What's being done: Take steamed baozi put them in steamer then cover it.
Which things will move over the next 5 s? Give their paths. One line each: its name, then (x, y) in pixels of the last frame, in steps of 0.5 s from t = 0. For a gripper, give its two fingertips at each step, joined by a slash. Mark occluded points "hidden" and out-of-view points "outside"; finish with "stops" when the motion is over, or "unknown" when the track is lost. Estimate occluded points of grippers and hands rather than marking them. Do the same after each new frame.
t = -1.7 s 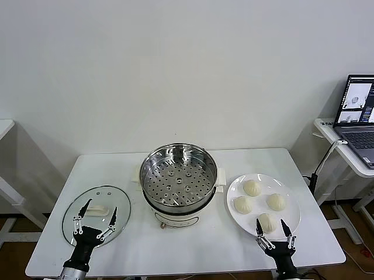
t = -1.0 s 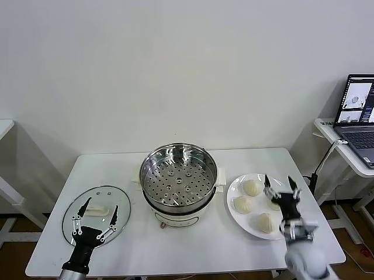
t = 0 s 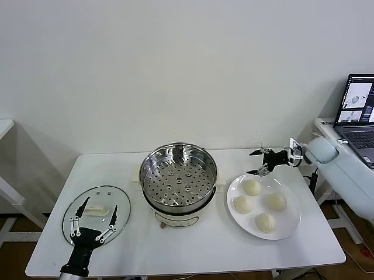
white baozi: (252, 187) (252, 187) (252, 187) (252, 187) (240, 168) (217, 143) (181, 149) (177, 162) stops
robot's right gripper: (253, 159)/(252, 177) (256, 171)/(261, 189) (255, 178)/(261, 195) (252, 181)/(258, 195) (243, 162)/(251, 175) (198, 133)/(213, 142) (172, 151)/(189, 153) (171, 161)/(188, 163) (171, 158)/(192, 161) (207, 135)/(224, 150) (238, 169)/(248, 188)

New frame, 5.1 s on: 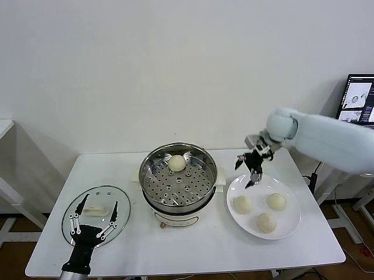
white baozi: (243, 204) (243, 204) (243, 202) (241, 190) (224, 183) (197, 179) (171, 176) (162, 179) stops
robot's left gripper: (87, 194)/(117, 201) (86, 195)/(116, 202) (85, 196)/(116, 203) (86, 194)/(117, 201) (91, 191)/(121, 199) (91, 189)/(122, 197) (88, 188)/(118, 196) (85, 188)/(116, 195) (86, 187)/(117, 194) (89, 188)/(119, 195) (90, 191)/(120, 199)
robot's right gripper: (240, 176)/(249, 195) (242, 191)/(248, 210) (242, 196)/(247, 213) (240, 187)/(245, 202) (221, 152)/(229, 166) (183, 157)/(192, 171) (163, 168)/(171, 181) (157, 172)/(166, 189) (169, 162)/(179, 181) (230, 163)/(242, 183) (259, 195)/(272, 215)

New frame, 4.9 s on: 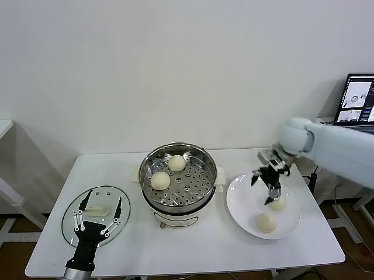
white baozi: (266, 222) (266, 222) (266, 222) (241, 197) (216, 173) (192, 175) (182, 190) (181, 194) stops
robot's right gripper: (257, 190)/(269, 210) (262, 208)/(274, 228) (264, 215)/(274, 232) (256, 199)/(266, 215) (214, 157)/(230, 170) (178, 177)/(198, 179) (173, 194)/(192, 191) (172, 199)/(194, 193) (176, 174)/(199, 175) (234, 149)/(249, 166) (274, 174)/(283, 193)

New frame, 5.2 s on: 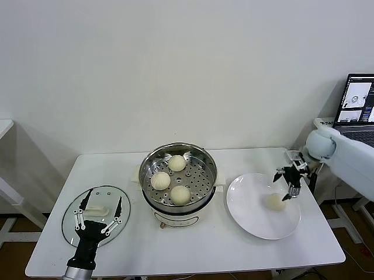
white baozi: (276, 202) (276, 202) (276, 201) (268, 180) (228, 162) (205, 160) (198, 168) (200, 173) stops
robot's left gripper: (91, 190)/(121, 197) (91, 190)/(121, 198) (89, 190)/(120, 197) (92, 189)/(123, 196) (93, 188)/(123, 195) (90, 186)/(121, 193) (87, 185)/(118, 192) (86, 185)/(117, 192) (84, 184)/(116, 190) (78, 180)/(109, 186) (73, 174)/(104, 180)
robot's right gripper: (278, 184)/(286, 203) (279, 191)/(286, 211) (276, 194)/(281, 209) (266, 174)/(272, 188) (223, 146)/(231, 161) (202, 154)/(211, 168) (198, 162)/(207, 175) (198, 166)/(209, 181) (196, 166)/(208, 182) (184, 145)/(193, 165) (208, 100)/(196, 121)

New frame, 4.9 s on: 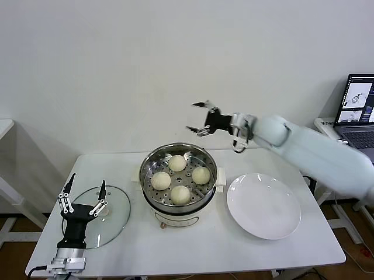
glass lid with white handle: (96, 217) (96, 217) (96, 217) (96, 217) (96, 217) (96, 217) (96, 217) (95, 216) (84, 199) (94, 169) (135, 161)
robot's left gripper: (73, 175)/(105, 181) (77, 176)/(102, 186) (81, 199)/(95, 211) (84, 208)/(94, 220) (86, 200)/(95, 212) (89, 196)/(98, 208) (90, 190)/(99, 203) (93, 193)/(97, 200) (88, 190)/(89, 192) (75, 142)/(77, 144) (128, 135)/(130, 138)
robot's right gripper: (195, 105)/(188, 128) (256, 115)/(235, 126) (271, 155)/(249, 159) (273, 170)/(250, 172) (272, 175)/(250, 177) (273, 177)/(250, 178) (272, 178)/(249, 180) (271, 176)/(249, 179) (270, 174)/(248, 176) (270, 171)/(248, 173) (274, 172)/(251, 174)

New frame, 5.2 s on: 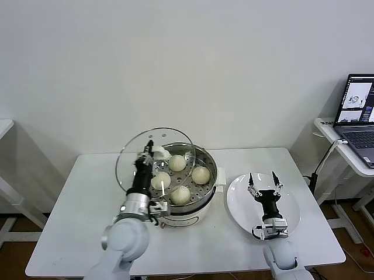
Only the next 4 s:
glass lid with white handle: (155, 163) (170, 167) (177, 170) (179, 172) stops
robot's left gripper: (147, 139)/(149, 141) (169, 144)/(170, 146) (178, 146)/(178, 149) (181, 149)/(181, 151) (180, 150)/(180, 152) (179, 151)/(179, 154) (178, 149)/(179, 157) (174, 147)/(177, 164) (141, 144)/(156, 161)

